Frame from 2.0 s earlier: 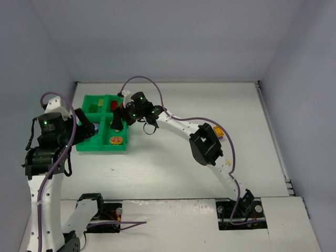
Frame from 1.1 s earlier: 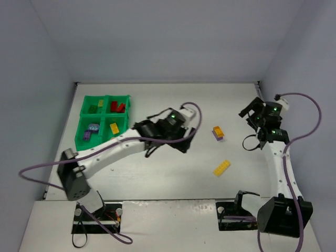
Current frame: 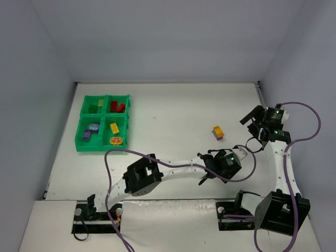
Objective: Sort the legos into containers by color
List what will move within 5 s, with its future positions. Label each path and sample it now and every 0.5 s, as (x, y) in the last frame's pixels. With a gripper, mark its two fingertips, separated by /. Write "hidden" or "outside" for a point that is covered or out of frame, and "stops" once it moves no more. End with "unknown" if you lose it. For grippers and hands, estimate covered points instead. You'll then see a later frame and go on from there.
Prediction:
yellow lego with black stripes: (218, 131) (218, 131) (218, 131) (218, 131) (218, 131) (218, 131) (218, 131) (218, 132) (218, 132) (218, 132) (203, 113)
rounded purple lego: (217, 135) (217, 135) (217, 135) (217, 135) (217, 135) (217, 135) (217, 135) (217, 135) (218, 135) (218, 135) (199, 114)
robot's left gripper: (222, 168)/(230, 175) (222, 169)/(226, 172) (186, 151)/(189, 152) (123, 113)/(126, 113) (115, 125)/(119, 125) (113, 123)/(122, 123) (118, 117)/(130, 116) (120, 120)/(132, 119) (121, 120)/(133, 119) (121, 121)/(133, 120) (136, 119)/(146, 119)
robot's right gripper: (242, 121)/(254, 134) (241, 122)/(253, 135) (239, 122)/(251, 134) (223, 125)/(236, 132) (216, 123)/(230, 127) (208, 126)/(223, 127) (210, 127)/(223, 126) (213, 131)/(220, 130) (214, 130)/(220, 130) (215, 130)/(219, 130) (203, 117)/(206, 117)

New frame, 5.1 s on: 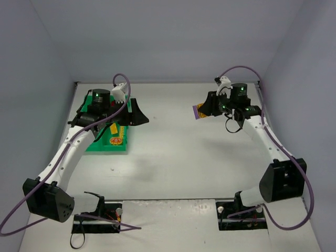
yellow lego with black stripes: (202, 110) (188, 112) (186, 112) (186, 113) (187, 113) (184, 112) (169, 117) (150, 123) (131, 128) (112, 134) (112, 137)
rounded purple lego: (197, 112) (182, 113) (180, 114) (180, 115) (164, 116) (120, 118) (86, 132) (89, 133) (91, 135) (94, 136) (94, 136)
robot's left gripper: (141, 119)/(150, 120) (169, 114)/(177, 119) (179, 111)/(185, 115) (186, 110)/(187, 113) (184, 113)/(184, 114) (128, 107)/(130, 106) (82, 123)/(86, 120) (79, 129)/(90, 122) (81, 124)/(95, 116) (81, 144)/(98, 138) (78, 136)/(96, 131)
robot's right gripper: (199, 110)/(202, 109) (187, 112)/(188, 111) (187, 112)/(187, 110) (187, 112)/(186, 110) (186, 115)/(186, 113) (186, 109)/(187, 107) (171, 115)/(172, 114) (155, 119)/(156, 117) (119, 116)/(121, 114) (108, 124)/(119, 117) (156, 88)/(173, 83)

